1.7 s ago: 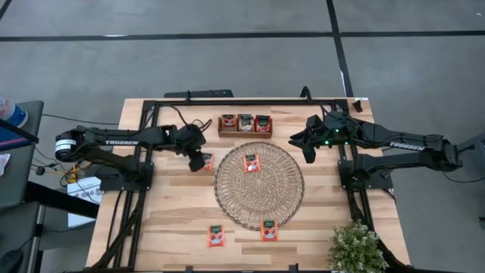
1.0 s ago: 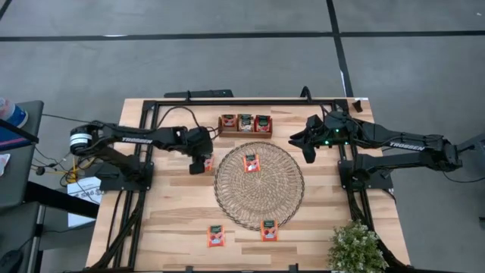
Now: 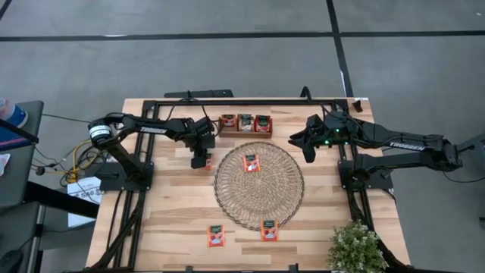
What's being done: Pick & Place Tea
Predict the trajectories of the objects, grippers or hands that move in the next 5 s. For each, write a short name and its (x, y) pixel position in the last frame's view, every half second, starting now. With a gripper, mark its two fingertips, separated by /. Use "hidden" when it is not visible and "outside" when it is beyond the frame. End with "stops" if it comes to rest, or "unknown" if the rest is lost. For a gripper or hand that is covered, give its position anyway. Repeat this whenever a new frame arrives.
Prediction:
robot's left gripper: (207, 155)/(207, 160) (207, 154)/(207, 160) (207, 155)/(208, 158) (212, 149)/(212, 149) (220, 129)/(220, 129) (229, 112)/(229, 112) (233, 112)/(233, 112) (230, 114)/(230, 114) stops

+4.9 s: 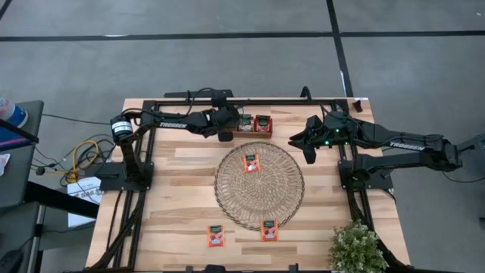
robot's left gripper: (230, 114)/(230, 114) (230, 115)/(230, 115) (230, 115)/(230, 116) (230, 115)/(230, 116) (224, 105)/(225, 110) (239, 125)/(240, 130) (249, 151)/(250, 156) (250, 152)/(252, 157) (252, 159)/(253, 164) (253, 149)/(255, 155) (254, 150)/(255, 155)
robot's right gripper: (288, 143)/(289, 139) (288, 143)/(289, 139) (288, 143)/(289, 139) (288, 143)/(289, 139) (288, 143)/(289, 139) (288, 142)/(289, 139) (288, 144)/(289, 140) (293, 142)/(293, 138) (302, 143)/(302, 139) stops

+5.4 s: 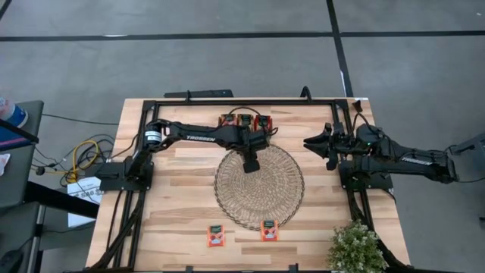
robot's left gripper: (252, 149)/(253, 154) (253, 154)/(254, 159) (251, 152)/(252, 157) (249, 153)/(251, 158) (250, 156)/(251, 161) (250, 157)/(251, 162) (251, 157)/(251, 158) (251, 152)/(251, 153) (251, 139)/(251, 139) (257, 147)/(257, 147) (254, 142)/(255, 150)

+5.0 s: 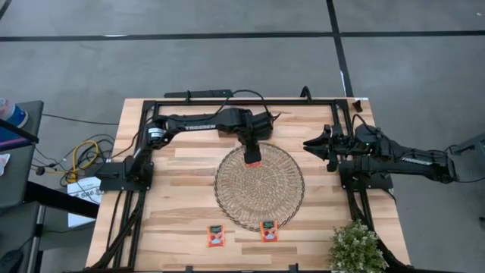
robot's left gripper: (254, 142)/(255, 150) (251, 145)/(253, 154) (250, 147)/(252, 157) (249, 151)/(250, 160) (249, 155)/(250, 158) (250, 151)/(250, 151) (248, 139)/(248, 139) (237, 112)/(237, 112) (231, 113)/(231, 113) (226, 119)/(226, 119) (227, 115)/(227, 115)

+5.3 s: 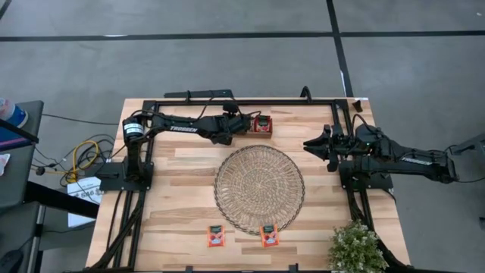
robot's left gripper: (232, 116)/(232, 116) (230, 115)/(230, 115) (227, 117)/(227, 117) (227, 118)/(227, 118) (226, 116)/(226, 117) (226, 112)/(225, 117) (223, 102)/(225, 107) (217, 165)/(219, 171) (216, 206)/(218, 211) (213, 215)/(217, 227) (216, 209)/(217, 224)

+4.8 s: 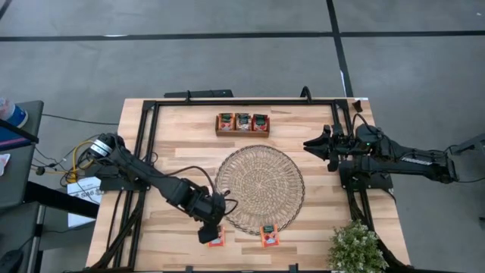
robot's left gripper: (212, 214)/(215, 228) (215, 218)/(215, 233) (219, 221)/(220, 235) (214, 220)/(215, 234) (216, 222)/(217, 231) (215, 221)/(215, 223) (217, 199)/(217, 199) (224, 151)/(224, 151) (232, 125)/(232, 125) (229, 112)/(229, 112) (228, 113)/(228, 113)

